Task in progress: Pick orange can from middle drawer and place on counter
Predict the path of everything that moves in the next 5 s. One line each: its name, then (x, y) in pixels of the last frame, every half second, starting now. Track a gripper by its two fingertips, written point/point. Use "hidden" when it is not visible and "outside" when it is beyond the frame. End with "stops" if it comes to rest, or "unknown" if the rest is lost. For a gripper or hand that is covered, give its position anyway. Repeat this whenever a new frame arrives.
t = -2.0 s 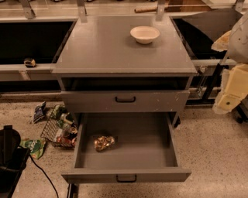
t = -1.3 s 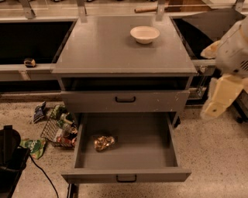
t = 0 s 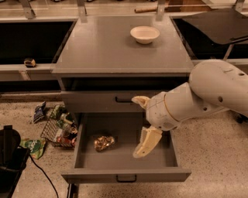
robot gripper with yellow fingers: (132, 99)/(135, 155) (131, 112)/(135, 164) (129, 125)/(133, 173) (129, 129)/(130, 170) (129, 132)/(128, 171) (129, 132)/(127, 170) (128, 130)/(124, 164) (123, 126)/(119, 159) (116, 123)/(114, 154) (115, 123)/(113, 154) (112, 124)/(110, 154)

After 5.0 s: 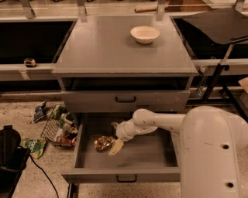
crumpled orange can: (104, 143) (104, 143) (104, 143) (102, 143) (101, 143) (104, 140) (110, 135) (111, 134) (111, 132) (113, 126) (114, 124)
robot gripper with yellow fingers: (112, 124)/(110, 154) (106, 125)/(106, 155) (102, 130)/(103, 153) (99, 137)/(98, 150) (98, 138)/(97, 150) (101, 133)/(101, 147) (107, 128)/(108, 144) (108, 126)/(109, 143) (107, 123)/(109, 142) (109, 116)/(112, 137) (110, 114)/(113, 135)

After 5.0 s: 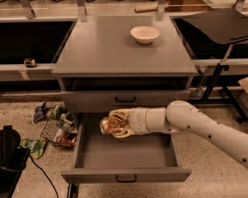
crumpled orange can: (114, 124) (118, 119) (134, 102) (147, 88) (152, 83) (152, 78) (153, 60) (158, 48) (157, 46) (153, 49) (150, 51)
robot gripper with yellow fingers: (110, 114)/(113, 135) (114, 108)/(116, 130) (129, 91)/(130, 115) (142, 76)/(143, 100) (145, 72)/(147, 96) (146, 66)/(148, 91) (147, 48)/(150, 72) (153, 35)/(155, 60) (153, 34)/(153, 58) (150, 38)/(148, 59) (149, 41)/(145, 58)

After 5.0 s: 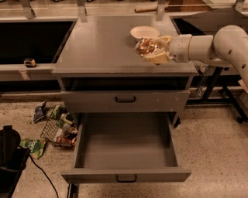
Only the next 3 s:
crumpled orange can: (150, 51) (150, 54) (151, 55) (152, 54) (153, 54) (150, 55) (141, 58)
robot gripper with yellow fingers: (149, 41)/(145, 58) (150, 44)/(145, 59) (151, 46)/(146, 60) (153, 45)/(148, 59) (153, 45)/(148, 59) (162, 45)/(153, 66) (168, 44)/(157, 68)

